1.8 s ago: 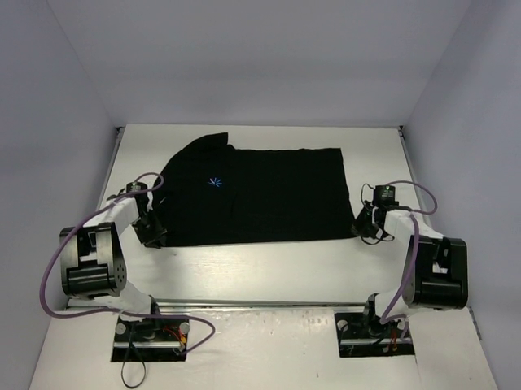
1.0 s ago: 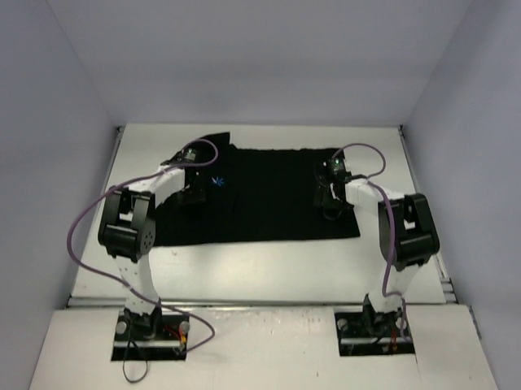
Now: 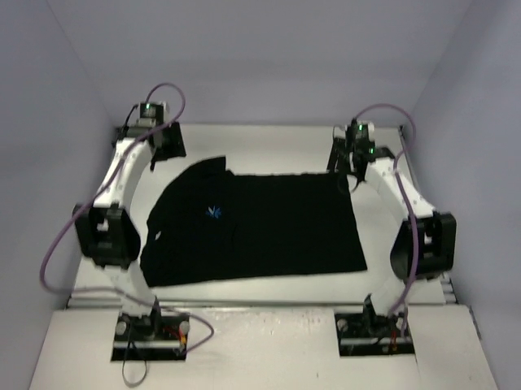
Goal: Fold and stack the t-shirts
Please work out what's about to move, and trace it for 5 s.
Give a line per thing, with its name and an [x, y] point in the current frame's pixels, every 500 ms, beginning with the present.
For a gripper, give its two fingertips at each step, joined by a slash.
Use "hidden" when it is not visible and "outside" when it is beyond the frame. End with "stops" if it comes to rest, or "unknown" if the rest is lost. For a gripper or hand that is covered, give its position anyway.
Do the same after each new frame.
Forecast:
black t-shirt: [251, 225] [251, 225] [251, 225] [251, 225] [251, 225] [251, 225] [251, 225] [248, 218] [246, 219] [244, 224] [242, 231]
robot's left gripper: [169, 160]/[184, 157] [183, 162]/[197, 160] [173, 173]/[187, 170] [170, 180]/[183, 179] [169, 183]/[180, 182] [169, 183]/[180, 182] [176, 181]/[178, 180] [173, 168]/[175, 167] [166, 172]/[168, 172] [163, 190]/[165, 190] [156, 197]/[159, 196]
robot's right gripper: [332, 169]/[351, 173] [328, 176]/[346, 179] [329, 170]/[347, 172] [329, 173]/[346, 173] [328, 175]/[346, 175] [328, 172]/[348, 173] [333, 172]/[337, 172] [338, 163]/[340, 163] [347, 166]/[349, 166] [348, 188]/[350, 188] [352, 197]/[354, 197]

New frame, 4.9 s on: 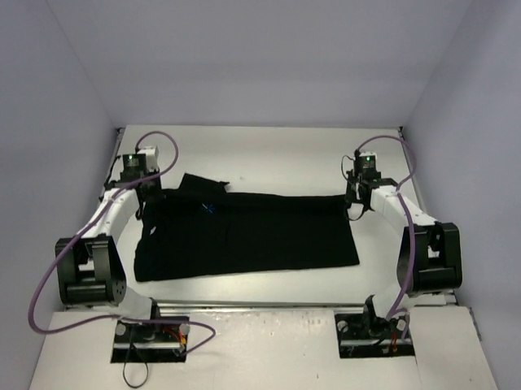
black t-shirt: [242, 231] [242, 232] [242, 232] [242, 232] [242, 232] [242, 232] [243, 233] [243, 235] [243, 235] [248, 224] [252, 213]
robot's left gripper: [157, 194]/[159, 194] [149, 208]/[163, 206] [149, 188]/[169, 185] [163, 178]/[181, 175] [183, 176]/[198, 177] [190, 177]/[192, 177] [177, 170]/[179, 170] [179, 225]/[189, 225] [168, 214]/[180, 212] [166, 203]/[176, 200] [183, 174]/[197, 173]
robot's right gripper: [352, 197]/[354, 197] [342, 199]/[356, 202] [305, 187]/[321, 187] [289, 195]/[304, 194] [289, 194]/[303, 192] [291, 188]/[306, 186] [298, 188]/[314, 186] [305, 191]/[321, 190] [324, 198]/[341, 200] [331, 190]/[347, 194] [331, 174]/[348, 176]

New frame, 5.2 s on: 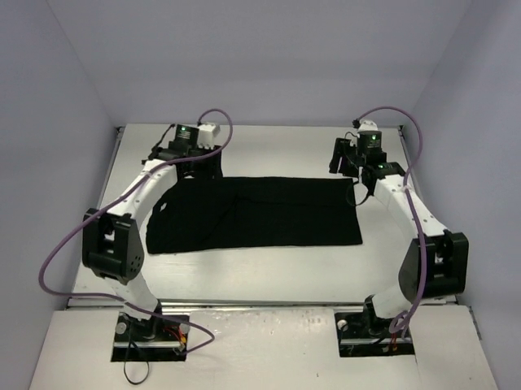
black t-shirt: [252, 213] [252, 213] [252, 213] [252, 213] [252, 213] [252, 213] [252, 212] [246, 210] [226, 214] stops
robot's left gripper: [209, 175]/[220, 176] [209, 199]/[219, 201] [208, 203]/[217, 205] [211, 205]/[213, 206] [226, 207]/[230, 208] [230, 212]/[242, 215] [190, 211]/[203, 210] [182, 192]/[195, 191] [199, 161]/[212, 162] [185, 140]/[206, 142] [192, 176]/[210, 177]
robot's right gripper: [331, 165]/[349, 168] [320, 191]/[338, 192] [320, 193]/[338, 194] [319, 194]/[337, 195] [319, 195]/[337, 197] [320, 194]/[338, 195] [322, 198]/[340, 200] [317, 214]/[336, 216] [254, 280]/[274, 273] [264, 225]/[286, 216] [278, 244]/[297, 233]

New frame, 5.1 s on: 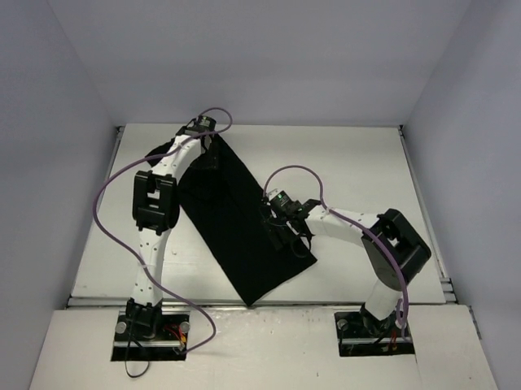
black t-shirt: [227, 214] [221, 212] [220, 209] [222, 206] [223, 206] [228, 205] [246, 199] [247, 199] [245, 202] [243, 206] [242, 207]
robot's left gripper: [192, 173]/[210, 174] [200, 169]/[217, 169] [218, 156]/[237, 158] [175, 168]/[198, 169] [176, 216]/[199, 218] [196, 202]/[216, 204] [216, 196]/[236, 197] [207, 215]/[229, 217] [179, 228]/[203, 227] [172, 232]/[197, 231] [184, 250]/[207, 248]
robot's right gripper: [277, 245]/[296, 234] [236, 271]/[254, 257] [247, 257]/[266, 245] [250, 199]/[271, 190] [252, 209]/[272, 200] [261, 198]/[281, 191] [285, 186]/[306, 181] [256, 223]/[276, 214] [254, 266]/[274, 257] [244, 284]/[263, 273] [261, 245]/[283, 239]

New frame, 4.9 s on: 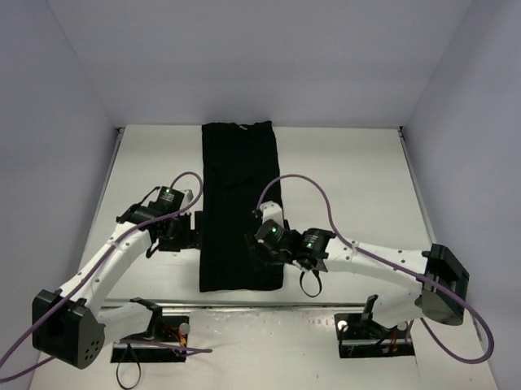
black t-shirt: [242, 207] [242, 206] [243, 197] stops
robot's left gripper: [180, 249]/[203, 247] [192, 249]/[213, 248] [205, 229]/[215, 229] [207, 206]/[223, 206] [254, 241]/[269, 241] [264, 251]/[275, 251] [268, 253]/[270, 253] [261, 253]/[264, 253] [256, 264]/[259, 264] [248, 254]/[260, 253] [213, 258]/[226, 258]
robot's right gripper: [253, 258]/[275, 250] [277, 245]/[298, 240] [283, 226]/[303, 222] [288, 212]/[308, 209] [299, 231]/[318, 232] [301, 227]/[319, 228] [298, 229]/[316, 230] [288, 245]/[306, 244] [294, 253]/[313, 252] [287, 249]/[306, 247] [290, 251]/[309, 250]

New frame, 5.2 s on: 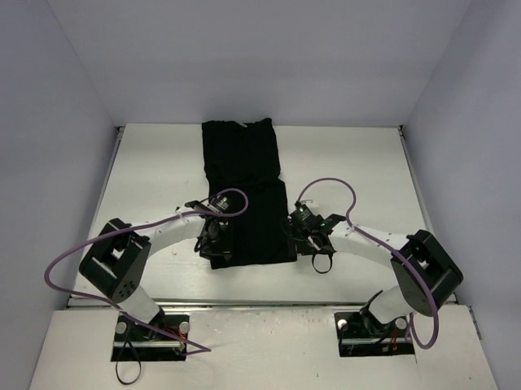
black t-shirt: [247, 197] [247, 197] [247, 197] [247, 197] [246, 200] [244, 202] [243, 194] [243, 185] [242, 183] stops
robot's left gripper: [213, 259]/[226, 259] [202, 260]/[216, 259] [204, 266]/[215, 265] [213, 266]/[215, 266] [211, 267]/[213, 266] [200, 275]/[202, 275] [196, 235]/[198, 235] [200, 203]/[202, 202] [200, 189]/[202, 189] [204, 193]/[206, 192] [206, 184]/[208, 183]
robot's right gripper: [293, 252]/[311, 251] [289, 249]/[306, 248] [285, 255]/[297, 254] [288, 255]/[291, 255] [294, 258]/[297, 257] [293, 255]/[296, 255] [289, 219]/[292, 219] [279, 195]/[281, 195] [277, 186]/[279, 186] [278, 185]/[281, 185] [276, 176]/[282, 175]

